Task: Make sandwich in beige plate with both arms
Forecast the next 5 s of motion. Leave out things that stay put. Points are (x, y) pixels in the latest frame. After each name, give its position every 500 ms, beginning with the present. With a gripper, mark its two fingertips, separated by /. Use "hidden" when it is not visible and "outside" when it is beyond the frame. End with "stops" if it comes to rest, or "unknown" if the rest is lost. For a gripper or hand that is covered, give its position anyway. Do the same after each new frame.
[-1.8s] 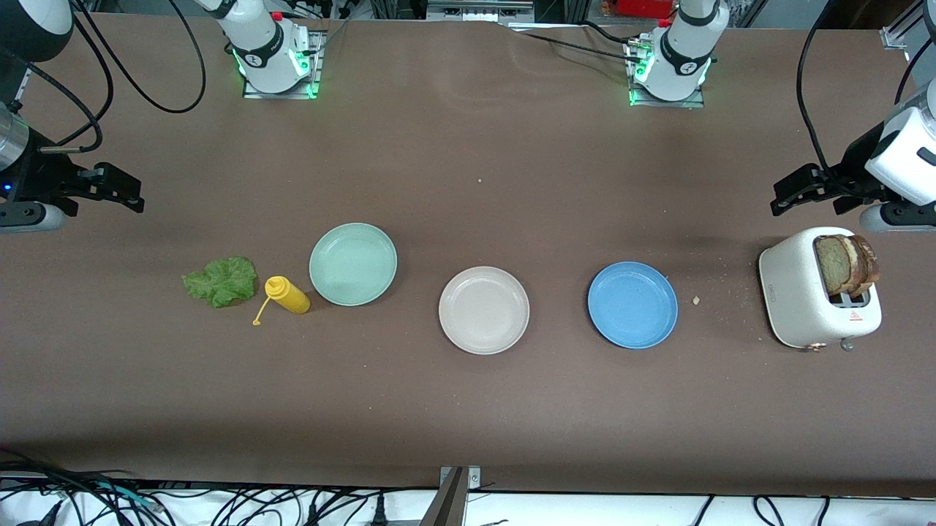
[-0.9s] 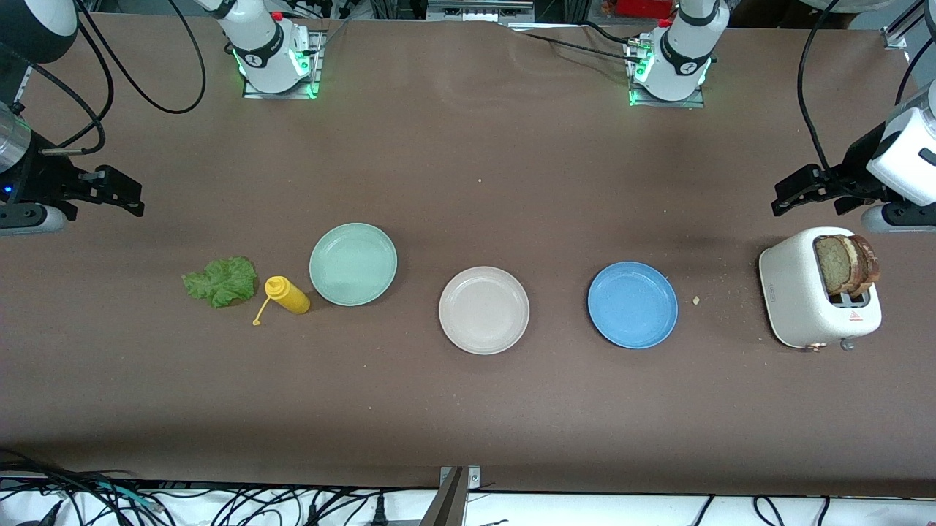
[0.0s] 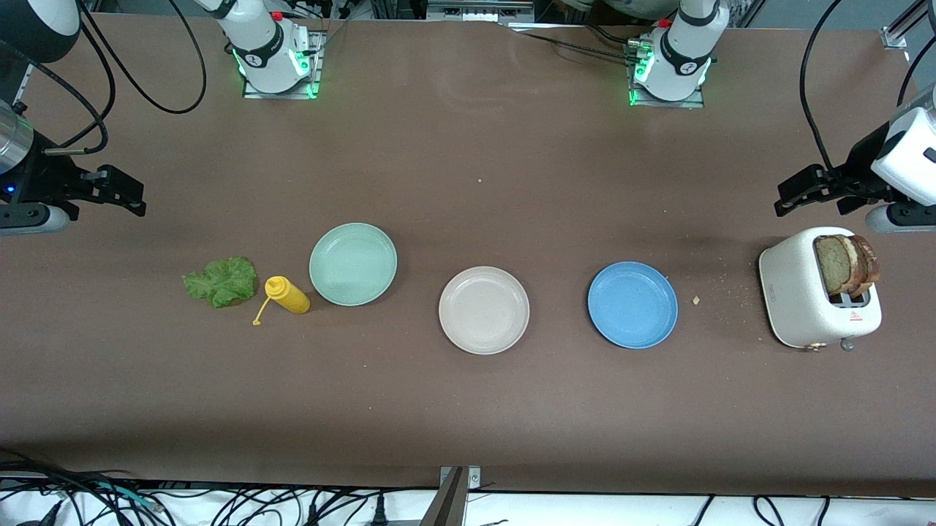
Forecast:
robot's left gripper: (778, 210)/(836, 209) (784, 211)/(842, 209) (792, 212)/(852, 208) (792, 212)/(852, 209) (791, 213)/(850, 209) (802, 214)/(861, 210) (840, 217)/(898, 212) (832, 218)/(891, 213) (832, 218)/(890, 213) (815, 220)/(873, 218) (816, 220)/(874, 217)

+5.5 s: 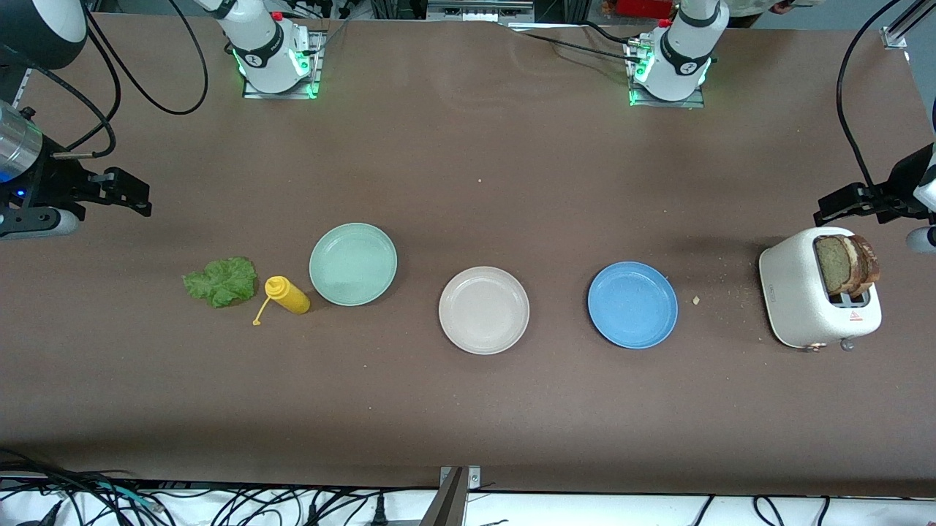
light bread slice: (834, 266) (834, 266) (834, 266) (834, 266) (834, 266) (834, 266) (835, 266) (852, 269) (885, 259) (716, 266) (585, 278)
robot's left gripper: (817, 220)/(875, 217) (841, 223)/(898, 217) (849, 234)/(907, 231) (824, 236)/(872, 234) (825, 238)/(867, 235) (817, 247)/(854, 245) (821, 255)/(848, 253) (842, 259)/(848, 259) (900, 238)/(905, 238) (731, 245)/(735, 244) (579, 267)/(582, 266)

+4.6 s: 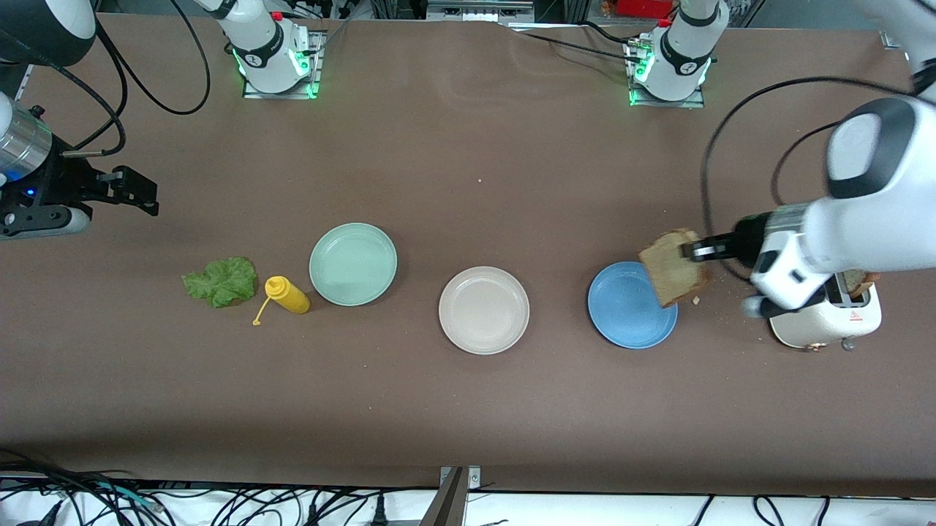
light bread slice: (674, 267) (556, 282) (499, 285) (488, 294) (486, 295) (488, 297) (493, 298) stops
robot's left gripper: (684, 250)/(688, 249) (552, 267)/(556, 265) (497, 265)/(500, 264) (485, 278)/(488, 277) (483, 276)/(486, 275) (482, 280)/(490, 277) (480, 282)/(509, 270) (494, 271)/(527, 261) (532, 277)/(569, 269) (644, 291)/(687, 276) (779, 278)/(826, 270)
robot's right gripper: (92, 215)/(153, 210) (91, 216)/(152, 211) (91, 216)/(152, 211) (90, 217)/(151, 213) (88, 219)/(149, 214) (86, 221)/(148, 217) (83, 222)/(145, 217) (82, 222)/(144, 218) (80, 222)/(142, 218) (71, 224)/(132, 222) (85, 228)/(144, 225)

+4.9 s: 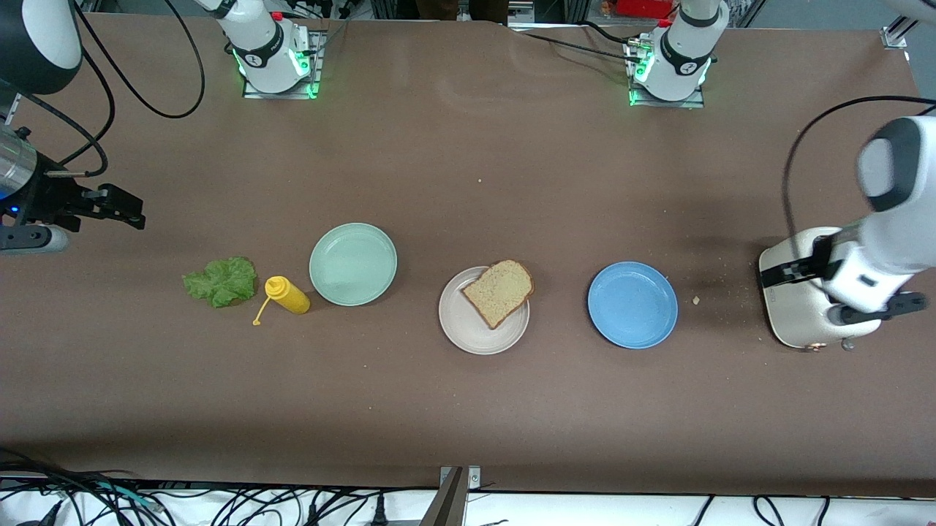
dark-crusted bread slice: hidden hidden (854, 266) (855, 266) (860, 265) (900, 259) (864, 249) (837, 256) (811, 265) (805, 266) (797, 256)
robot's left gripper: (761, 282)/(808, 272) (873, 251)/(921, 248) (845, 256)/(886, 255) (855, 256)/(869, 256) (867, 257)/(871, 257) (920, 241)/(925, 241) (885, 223)/(890, 223) (796, 232)/(801, 231) (811, 247)/(815, 245) (813, 254)/(817, 252) (814, 231)/(818, 230)
robot's right gripper: (81, 226)/(140, 224) (120, 258)/(173, 255) (154, 300)/(200, 294) (170, 291)/(213, 286) (192, 291)/(233, 273) (230, 293)/(258, 262) (251, 294)/(268, 258) (270, 295)/(284, 258) (274, 302)/(287, 264) (284, 314)/(295, 278) (292, 309)/(297, 295)

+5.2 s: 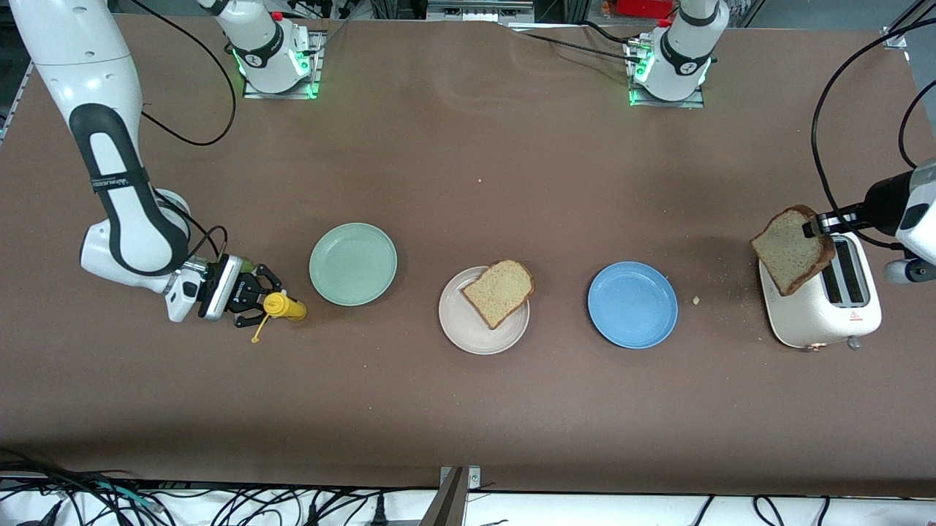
yellow mustard bottle: (284, 307) (313, 291) (368, 269) (394, 254) (404, 263) (420, 264) (429, 267) (409, 277) (332, 288) (283, 310) (268, 295)
robot's right gripper: (290, 313)/(294, 301) (289, 294)/(291, 290) (351, 264)/(353, 261) (384, 255)/(386, 253) (393, 265)/(394, 263) (420, 267)/(421, 264) (422, 269)/(423, 267) (400, 282)/(402, 279) (338, 289)/(340, 285) (276, 306)/(278, 302) (282, 288)/(281, 284)

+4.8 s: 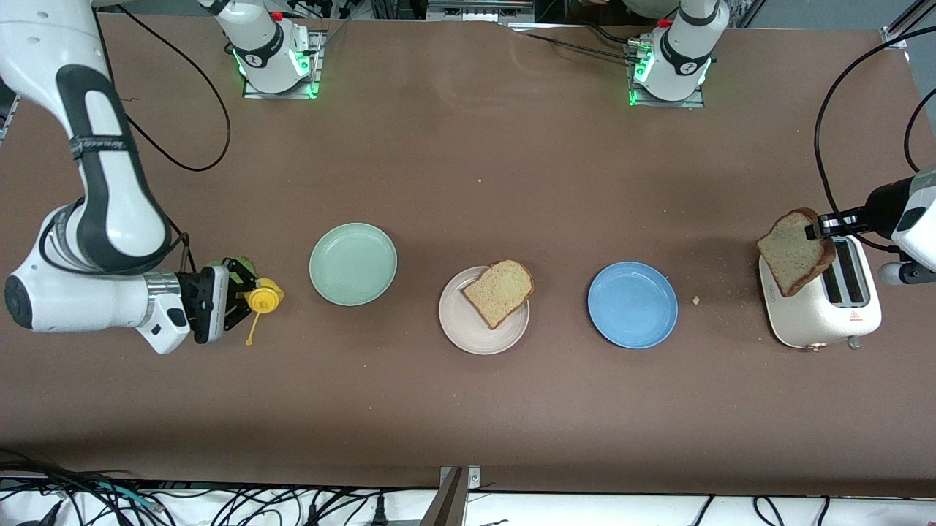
green lettuce leaf: (221, 281) (221, 281) (221, 281) (221, 281) (221, 281) (221, 281) (221, 281) (221, 281) (221, 281) (222, 267) (224, 251)
robot's right gripper: (268, 295)/(269, 291) (279, 290)/(278, 286) (278, 288)/(278, 285) (285, 293)/(285, 290) (283, 305)/(280, 283) (249, 320)/(245, 281) (205, 324)/(202, 284) (213, 315)/(210, 277) (211, 314)/(209, 280) (214, 299)/(213, 294) (201, 285)/(201, 283)

